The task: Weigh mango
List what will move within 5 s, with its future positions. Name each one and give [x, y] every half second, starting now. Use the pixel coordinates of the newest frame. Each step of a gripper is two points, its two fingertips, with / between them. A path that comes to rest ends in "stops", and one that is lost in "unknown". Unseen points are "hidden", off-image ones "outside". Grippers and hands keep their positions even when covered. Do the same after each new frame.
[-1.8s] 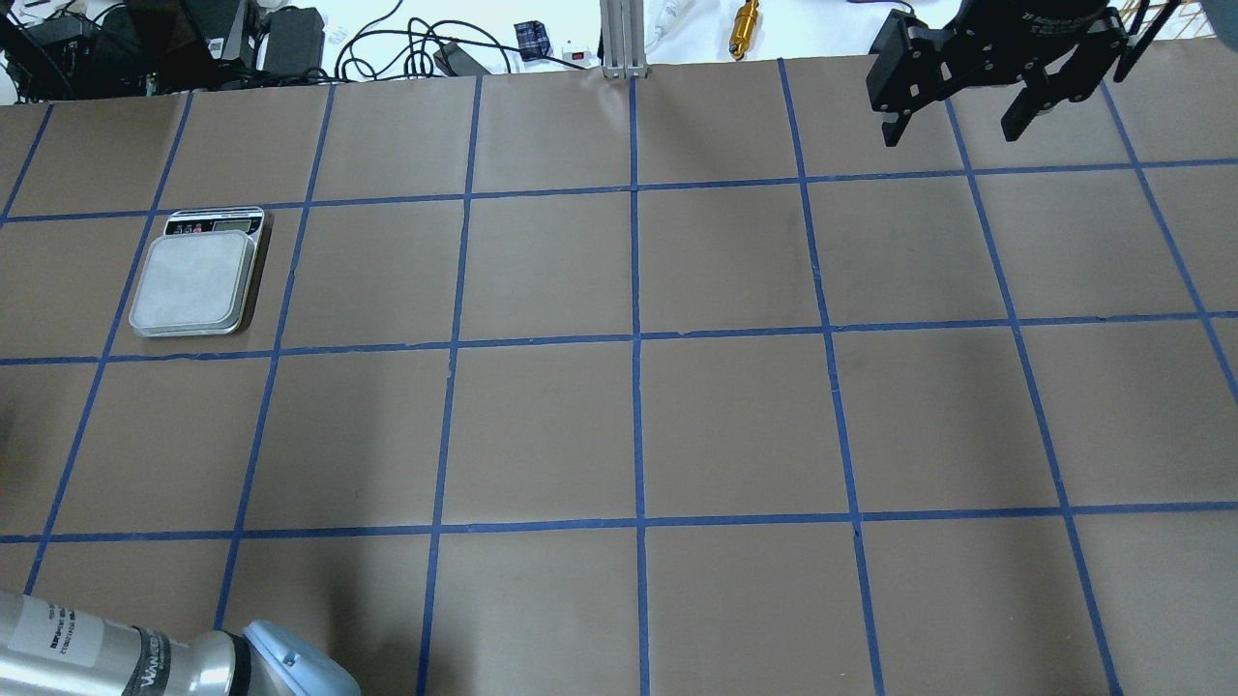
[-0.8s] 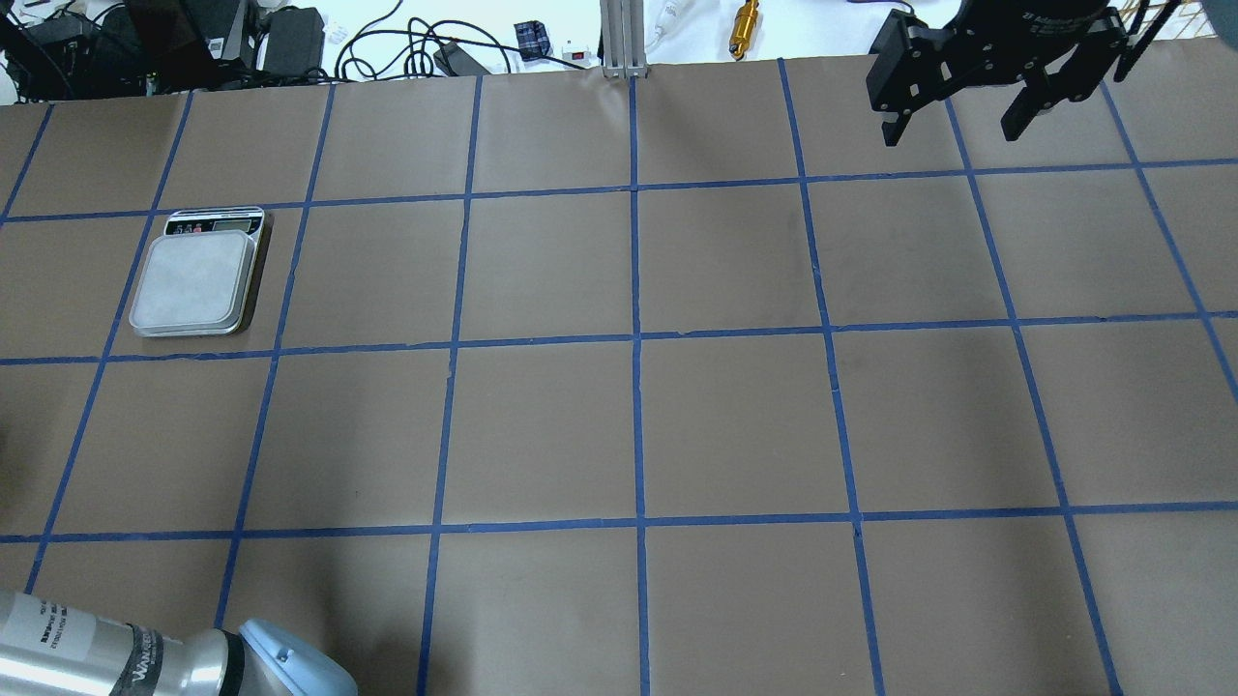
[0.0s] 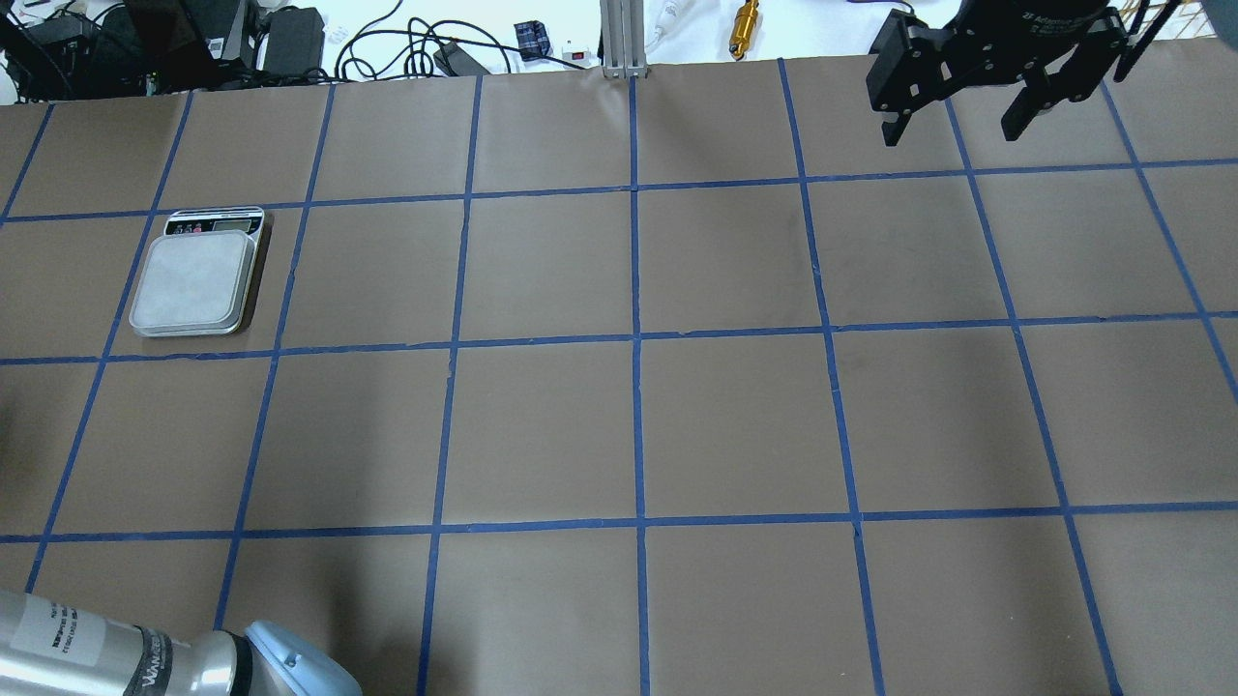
red-yellow mango: hidden [2, 325] [114, 261] [174, 249] stops
left gripper: outside outside [120, 236]/[114, 292] [178, 223]/[174, 278] [170, 214]/[163, 272] [155, 205]/[144, 268] [115, 199]/[108, 267] [34, 197]/[43, 272] [87, 230]/[114, 267] [186, 233]/[268, 243] [249, 226]/[356, 223]

